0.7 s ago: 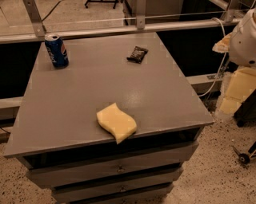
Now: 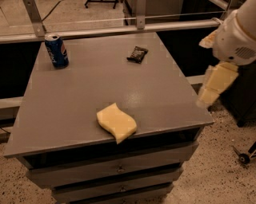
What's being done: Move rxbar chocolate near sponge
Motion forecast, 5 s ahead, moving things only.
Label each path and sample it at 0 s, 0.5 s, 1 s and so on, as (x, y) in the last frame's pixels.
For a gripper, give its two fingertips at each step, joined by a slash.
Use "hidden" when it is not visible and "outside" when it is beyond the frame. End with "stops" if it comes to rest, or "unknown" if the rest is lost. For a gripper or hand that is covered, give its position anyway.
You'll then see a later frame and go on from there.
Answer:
black rxbar chocolate bar: (137, 55) (137, 55) (137, 55) (137, 55) (137, 55) (137, 55) (136, 56) (135, 55) (134, 54) (133, 49) (129, 45)
robot gripper: (201, 105)/(200, 44) (175, 91)/(177, 47) (149, 77)/(154, 49) (130, 67)/(138, 52) (128, 66)/(135, 54) (126, 66)/(131, 56) (125, 63)/(129, 58) (126, 61)/(129, 56) (126, 60)/(129, 54) (126, 58)/(129, 50) (123, 56)/(126, 45)

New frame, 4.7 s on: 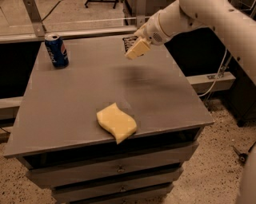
black rxbar chocolate bar: (133, 46) (127, 45) (121, 43) (112, 43) (97, 47) (104, 55) (116, 67) (123, 75) (131, 82) (135, 89) (132, 92)
robot gripper: (127, 57)/(130, 46) (121, 55)/(124, 44) (115, 54)/(117, 42) (106, 54)/(108, 41) (93, 57)/(94, 43) (100, 66)/(100, 50) (113, 78)/(112, 62) (124, 85)/(119, 69) (134, 93)/(127, 75) (141, 100)/(131, 81) (138, 102)/(128, 83)

